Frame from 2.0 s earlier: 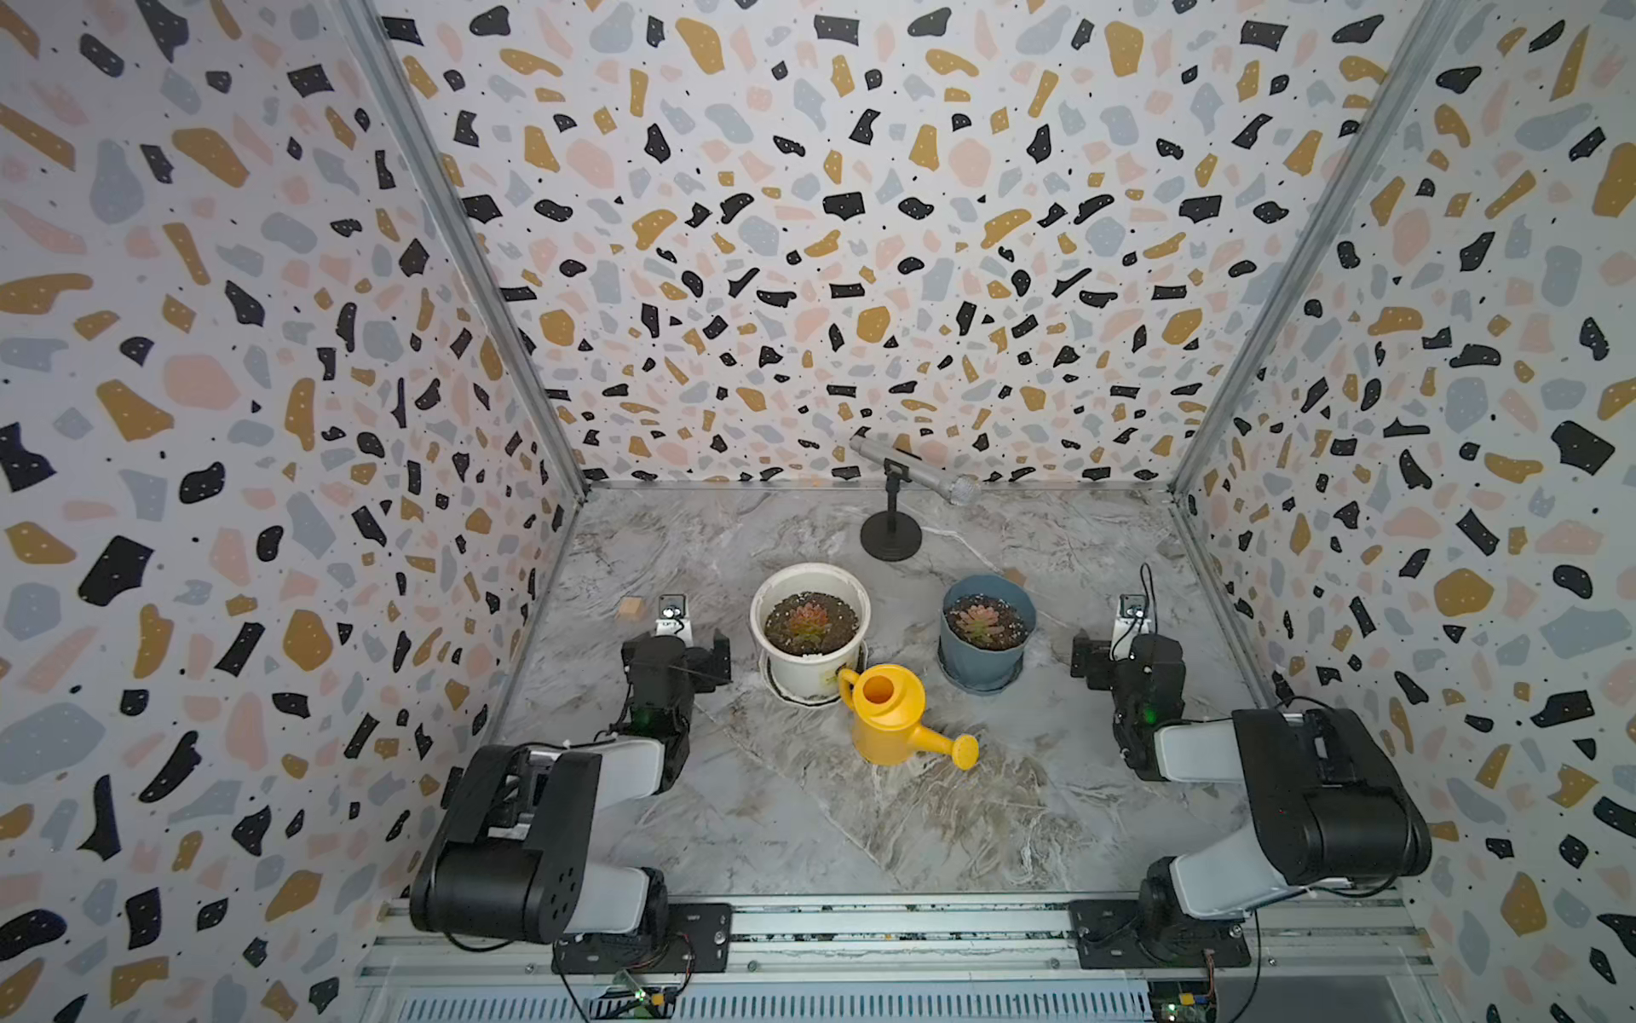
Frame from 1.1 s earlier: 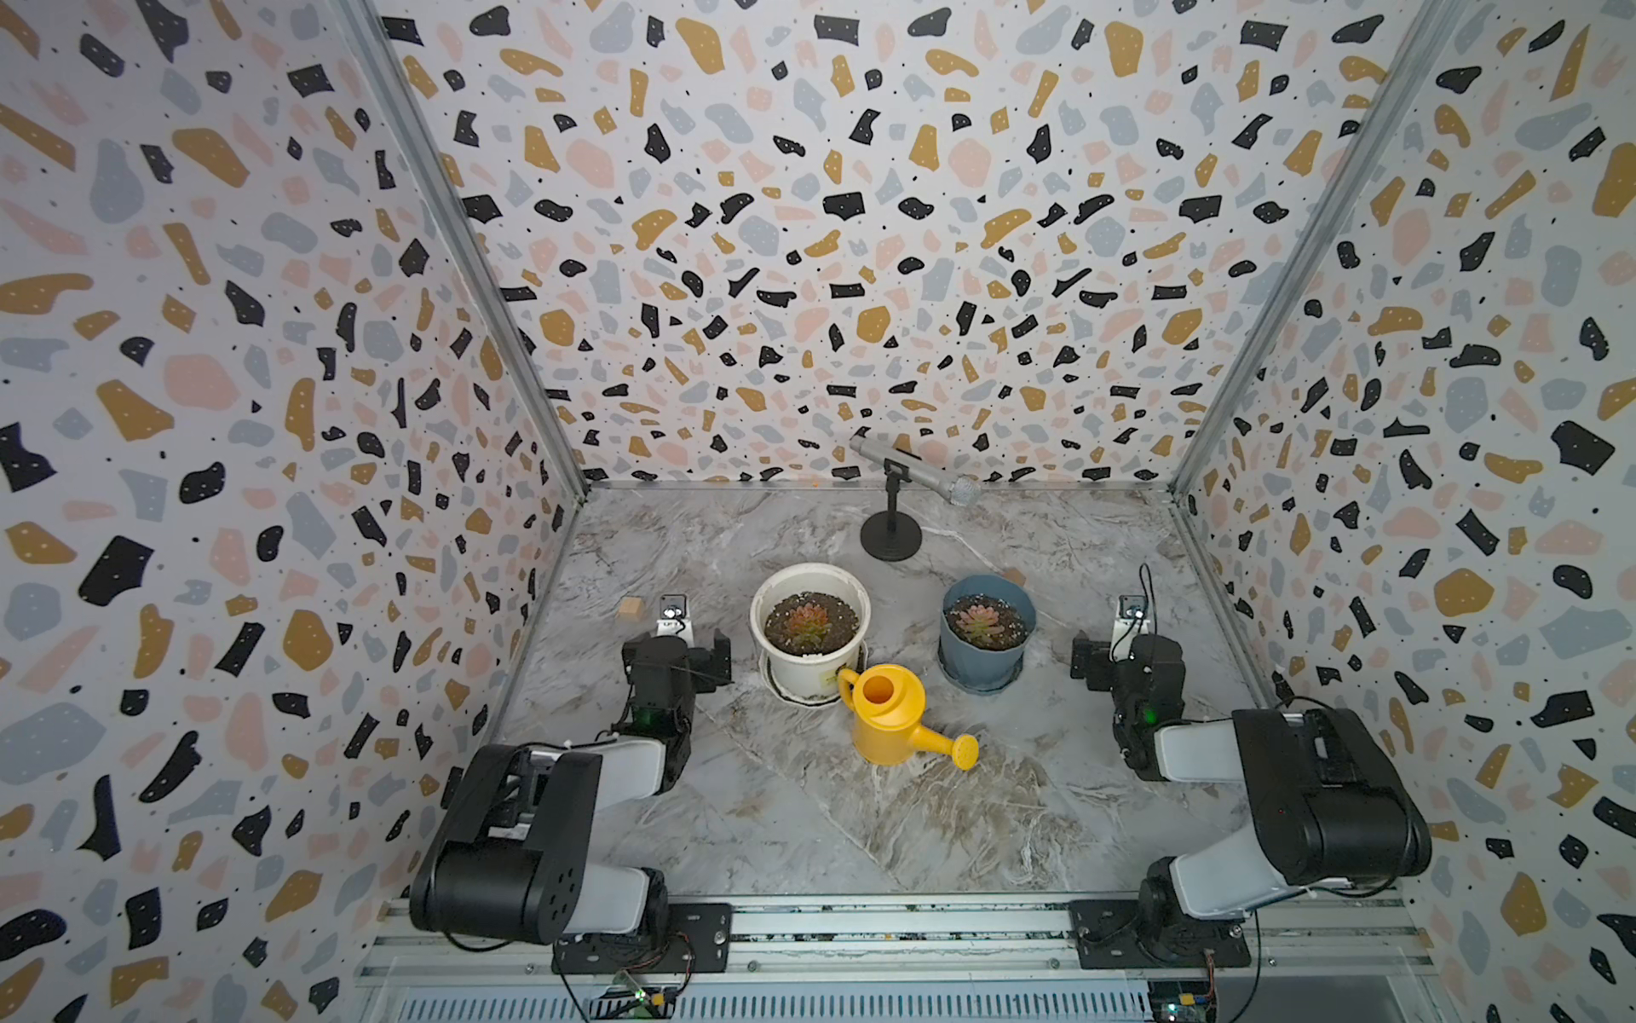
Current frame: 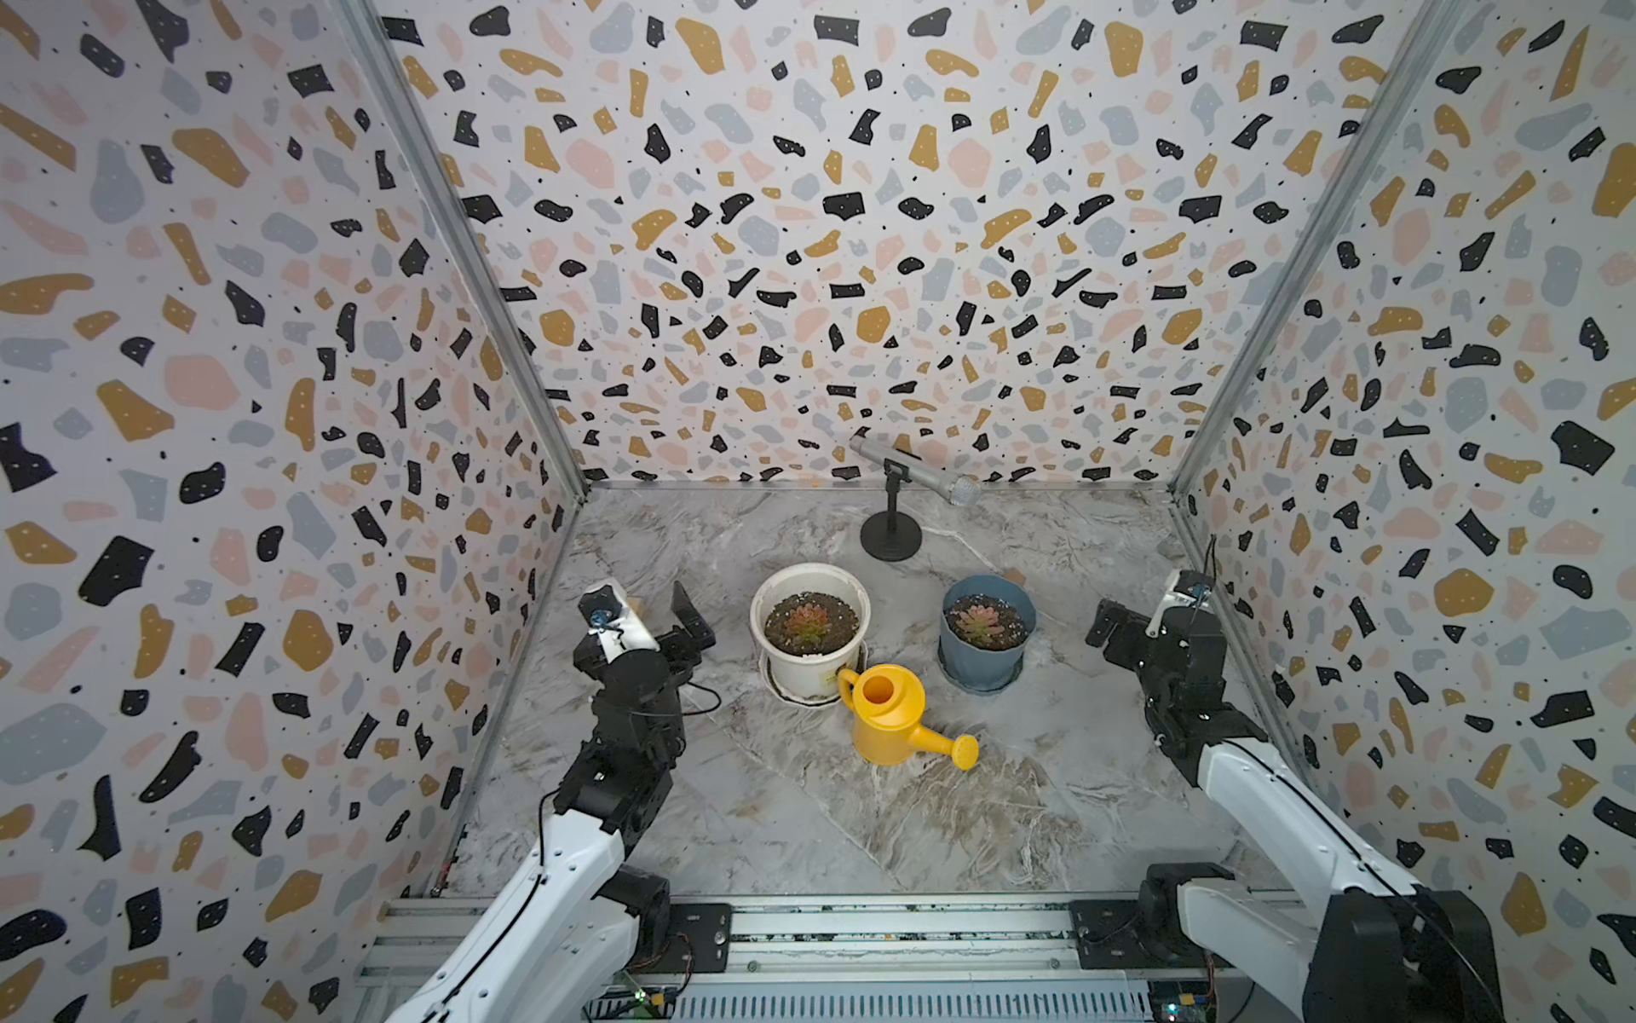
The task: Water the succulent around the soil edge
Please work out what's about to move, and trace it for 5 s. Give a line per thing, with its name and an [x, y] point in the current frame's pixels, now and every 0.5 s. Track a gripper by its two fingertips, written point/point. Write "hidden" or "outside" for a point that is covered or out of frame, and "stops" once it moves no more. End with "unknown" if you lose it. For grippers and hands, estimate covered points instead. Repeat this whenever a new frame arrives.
robot's left gripper: [608, 616]/[680, 587] [728, 590]/[800, 613] [806, 710]/[850, 766] [807, 751]/[852, 805] [779, 728]/[833, 778] [772, 723]/[828, 771] [775, 725]/[829, 775] [780, 730]/[833, 781] stops
robot's right gripper: [1103, 603]/[1165, 628] [1060, 629]/[1116, 649] [990, 702]/[1024, 694] [948, 721]/[971, 707] [922, 801]/[950, 790] [928, 761]/[969, 763] [966, 721]/[1002, 726] [981, 728]/[1001, 727] [933, 776]/[953, 776] [948, 723]/[974, 727] [965, 694]/[991, 698]

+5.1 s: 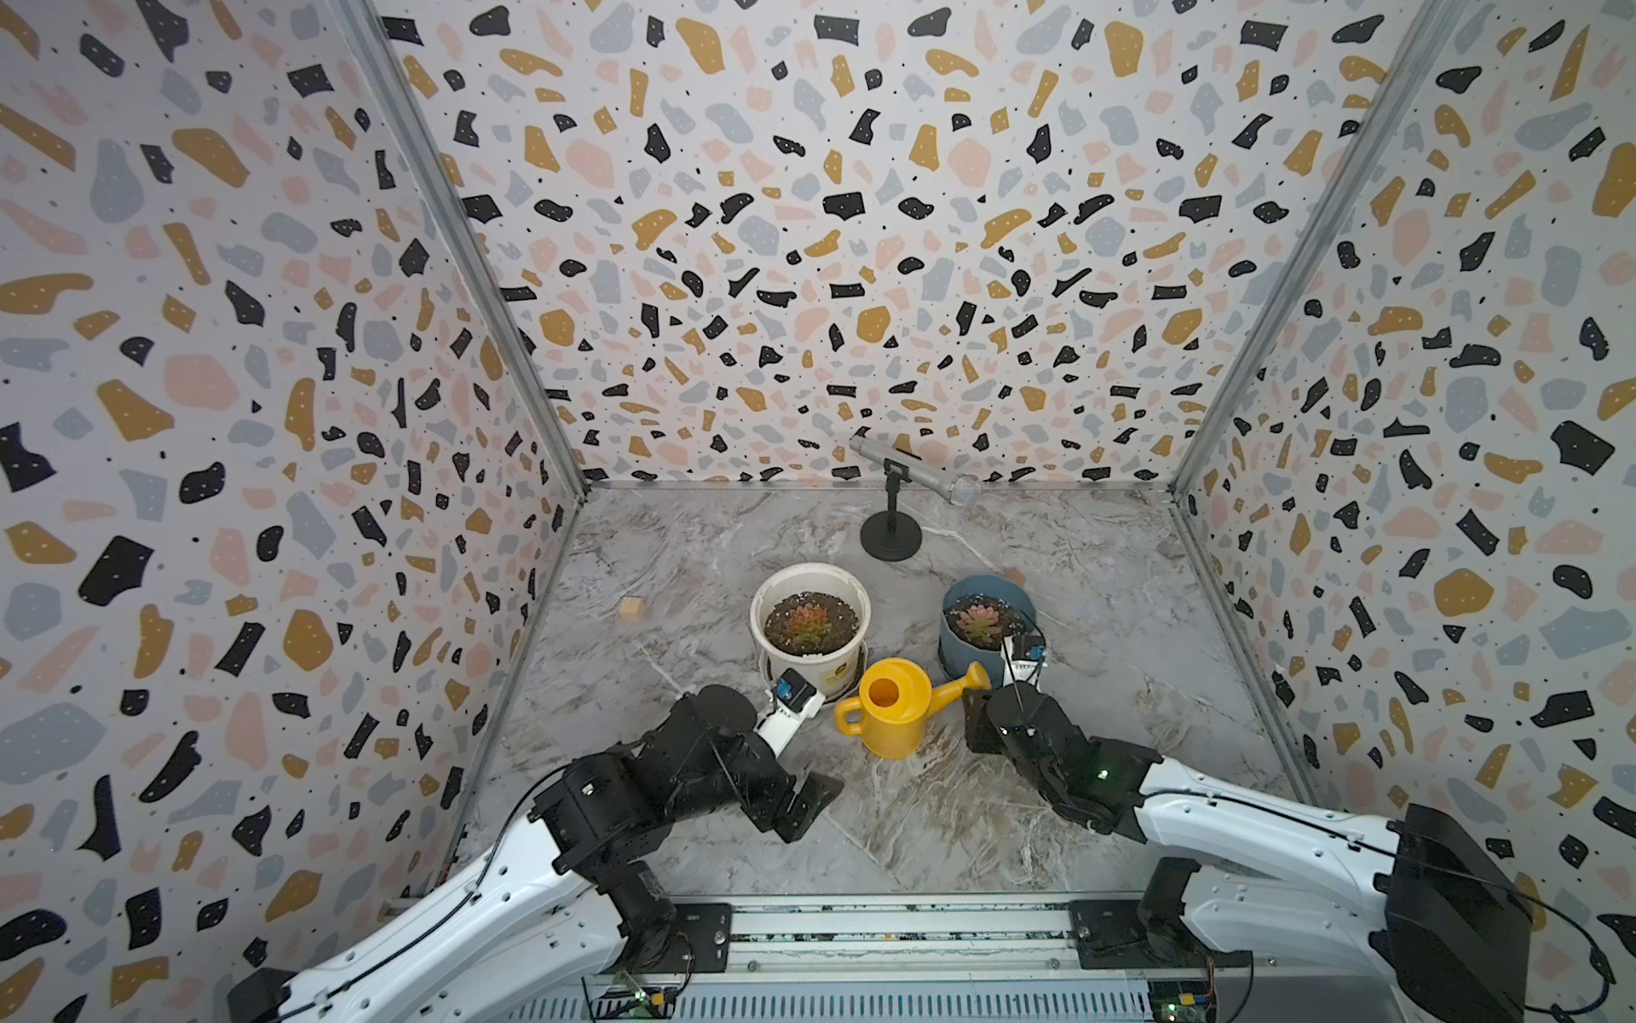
yellow watering can: [897, 706] [897, 706] [897, 706] [898, 707] [899, 709] [900, 712] [900, 719] [900, 721] [884, 722] [859, 723] [837, 714]
robot's left gripper: [790, 736]/[841, 789] [811, 735]/[861, 788] [822, 701]/[858, 753] [838, 691]/[865, 736] [850, 692]/[871, 729] [854, 713]/[870, 740] [852, 727]/[866, 750] [851, 732]/[863, 749] [854, 739]/[860, 748] [814, 755]/[823, 763] [773, 760]/[783, 767]
robot's right gripper: [964, 693]/[990, 695] [950, 726]/[988, 712] [939, 734]/[971, 714] [937, 736]/[969, 715] [935, 737]/[966, 715] [936, 736]/[966, 715] [938, 735]/[966, 714] [940, 732]/[968, 712] [942, 730]/[969, 711] [964, 727]/[993, 705] [984, 628]/[1024, 617]

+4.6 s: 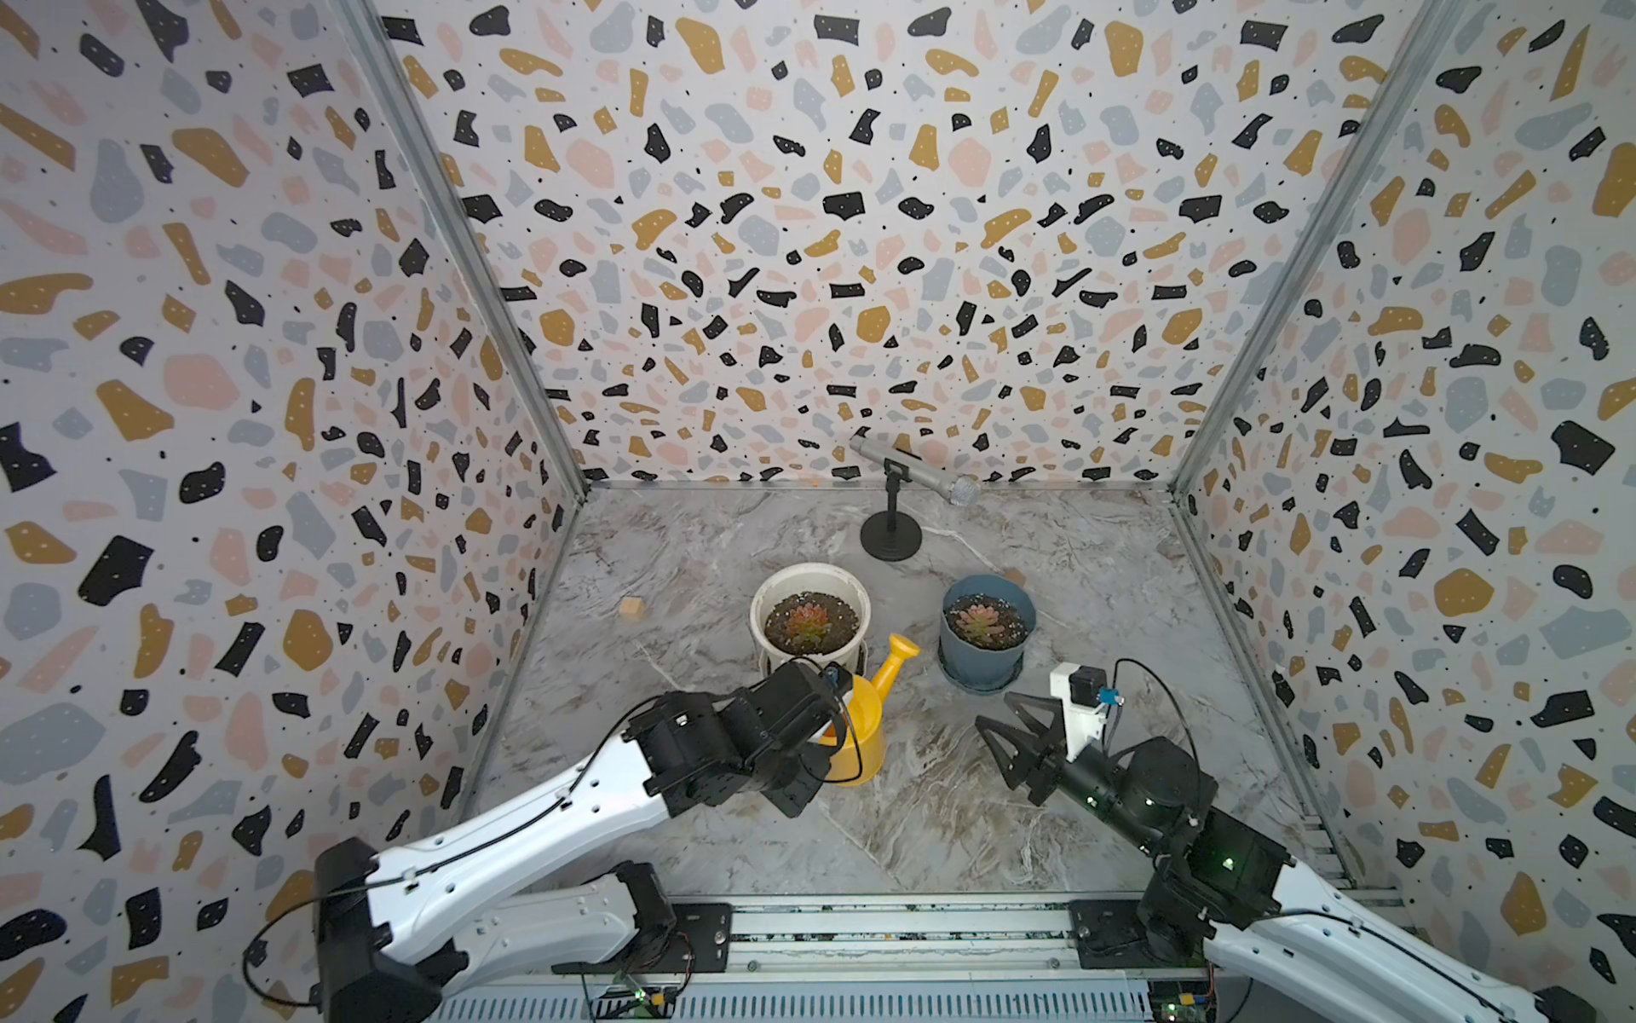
yellow watering can: [854, 724] [833, 712] [812, 701] [806, 691] [810, 700] [825, 707] [840, 692] [851, 667] [847, 653] [830, 653] [816, 657]
robot's left gripper: [804, 759]/[813, 767] [768, 751]/[779, 757] [744, 743]/[757, 749] [771, 717]/[783, 722] [788, 730]/[801, 733] [798, 734]/[810, 735] [813, 716]/[825, 716] [821, 688]/[833, 686] [818, 668]/[829, 664] [795, 671]/[805, 665] [785, 679]/[794, 672]
robot's right gripper: [976, 719]/[1005, 698] [969, 634]/[1009, 622] [964, 657]/[998, 647] stops

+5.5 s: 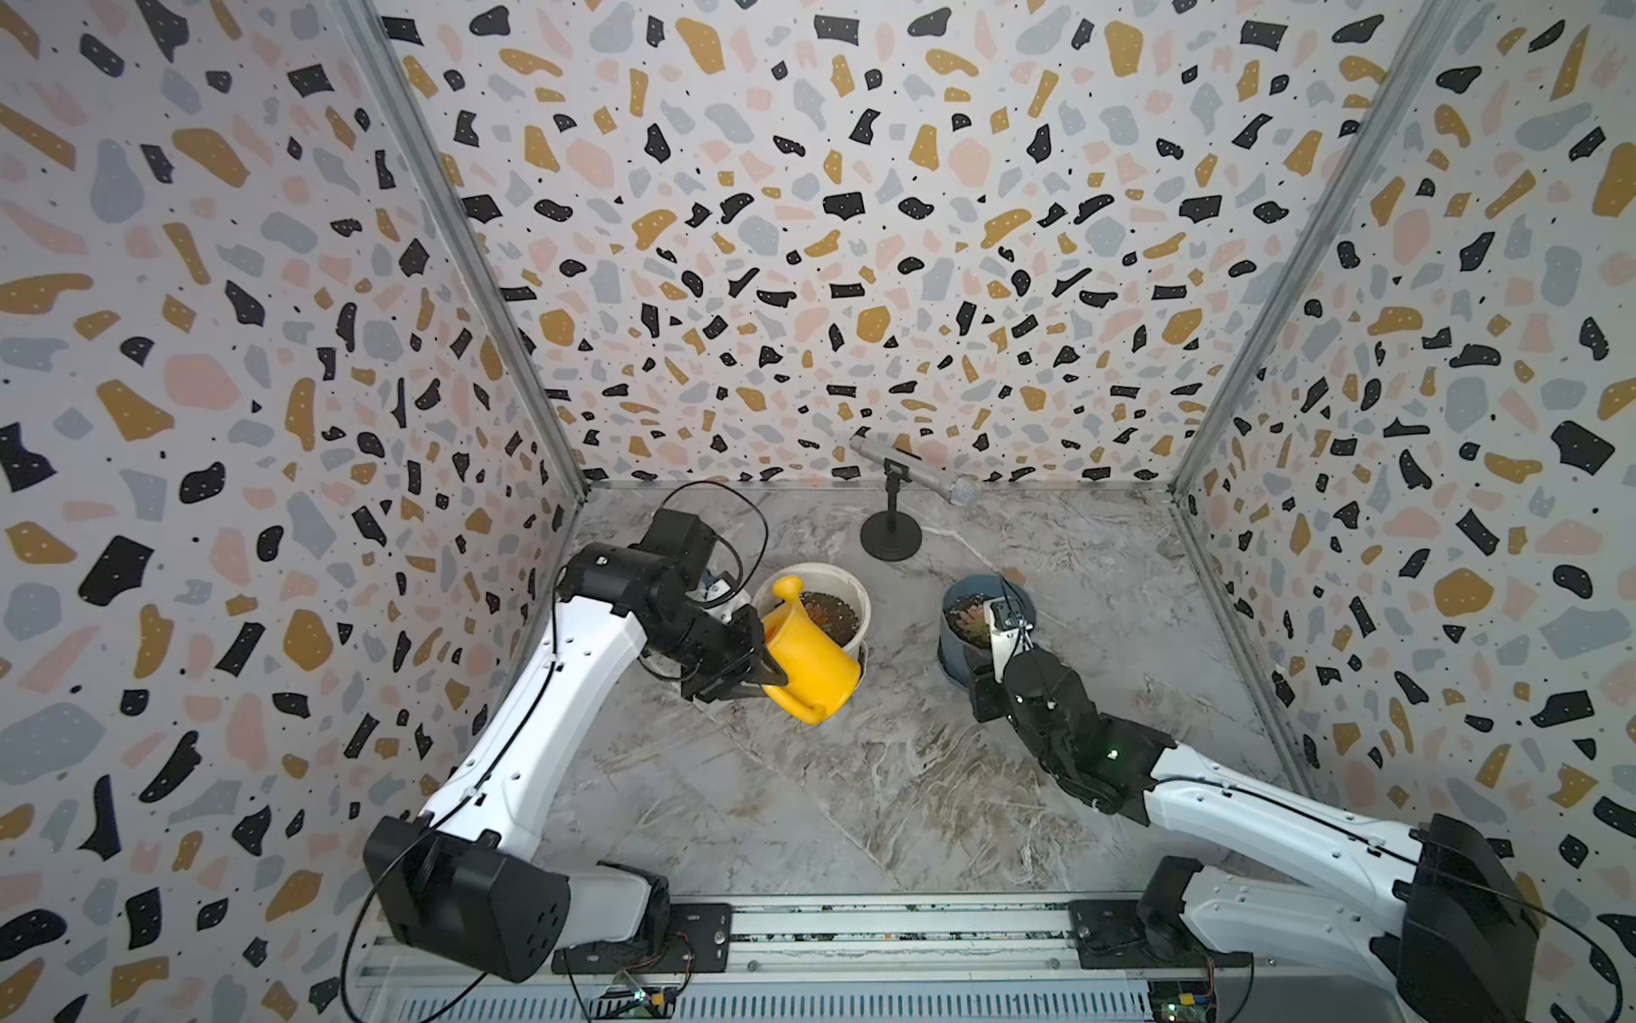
yellow watering can: [808, 660] [792, 680] [784, 703] [781, 721] [779, 736] [783, 743] [803, 740] [825, 726] [830, 701] [832, 712] [878, 763]
robot's left gripper: [774, 689]/[784, 682] [762, 711]/[772, 705] [751, 738]/[761, 733] [749, 758]/[760, 754] [741, 771]/[752, 769] [748, 780]/[759, 777] [771, 776]/[783, 775] [794, 760]/[806, 759] [799, 727]/[811, 727] [793, 752]/[804, 754] [831, 814]/[842, 820]
robot's right gripper: [965, 649]/[996, 641] [965, 650]/[995, 641] [966, 649]/[996, 641] [965, 649]/[995, 641] [965, 649]/[995, 641] [965, 649]/[995, 641] [965, 649]/[994, 641] [965, 649]/[995, 641] [967, 651]/[999, 641] [980, 654]/[1019, 644] [996, 651]/[1046, 644]

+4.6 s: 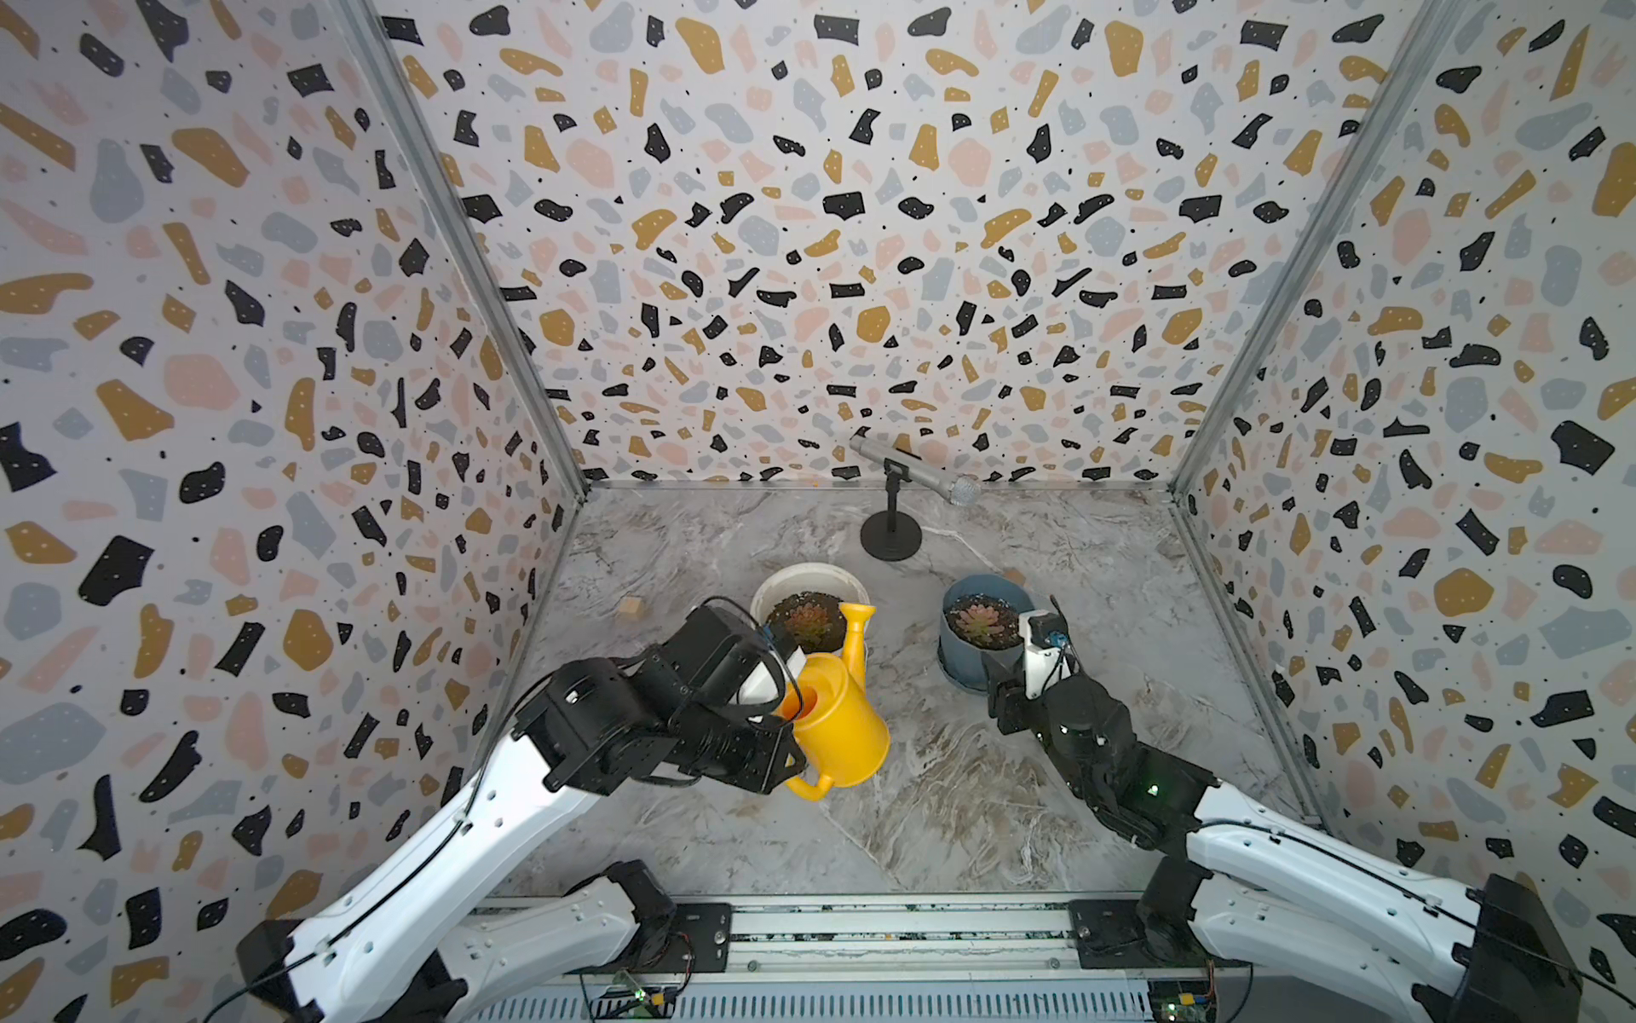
yellow watering can: [833, 716] [889, 775] [895, 751] [916, 731] stops
robot's left gripper: [792, 763]/[803, 766] [842, 818]/[853, 824] [869, 811]/[881, 814] [903, 792]/[915, 795] [900, 788]/[912, 791] [903, 788]/[916, 790] [891, 781]/[939, 791] [856, 734]/[931, 779] [669, 687]/[750, 712] [671, 695]/[749, 713] [640, 691]/[722, 698]
robot's right gripper: [983, 654]/[1025, 645] [997, 651]/[1050, 645] [1014, 649]/[1072, 649] [1022, 651]/[1079, 655] [1027, 650]/[1083, 658] [1022, 652]/[1076, 659] [1013, 653]/[1066, 657] [1009, 652]/[1049, 653] [984, 741]/[1015, 739] [936, 805]/[971, 801] [889, 792]/[924, 789]

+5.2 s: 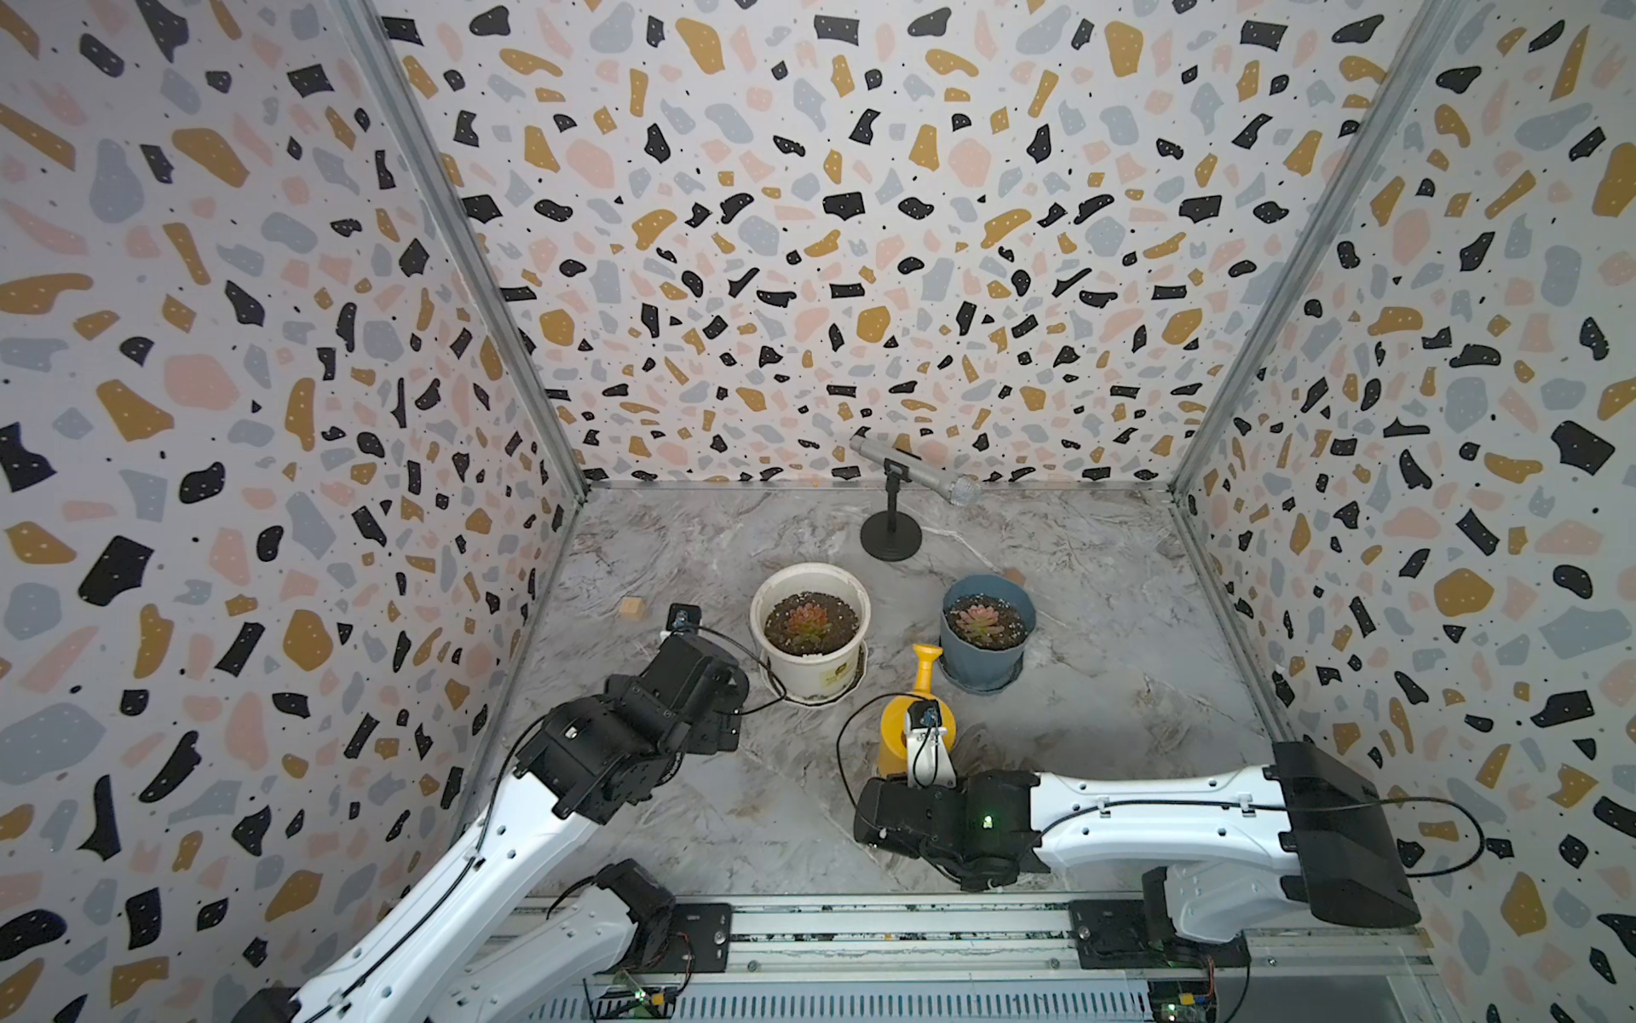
yellow watering can: [918, 731] [940, 722] [966, 711] [984, 716] [1018, 701] [1020, 685] [1004, 670] [1001, 677] [1016, 693] [1040, 706] [1061, 698]
robot's right gripper: [892, 786]/[919, 784] [920, 776]/[932, 774] [984, 759]/[996, 755] [1010, 753]/[1021, 748] [1046, 717]/[1058, 713] [1039, 689]/[1051, 687] [1023, 676]/[1035, 674] [1021, 680]/[1033, 679] [1036, 698]/[1048, 696] [1064, 714]/[1076, 712] [1086, 706]/[1098, 704]

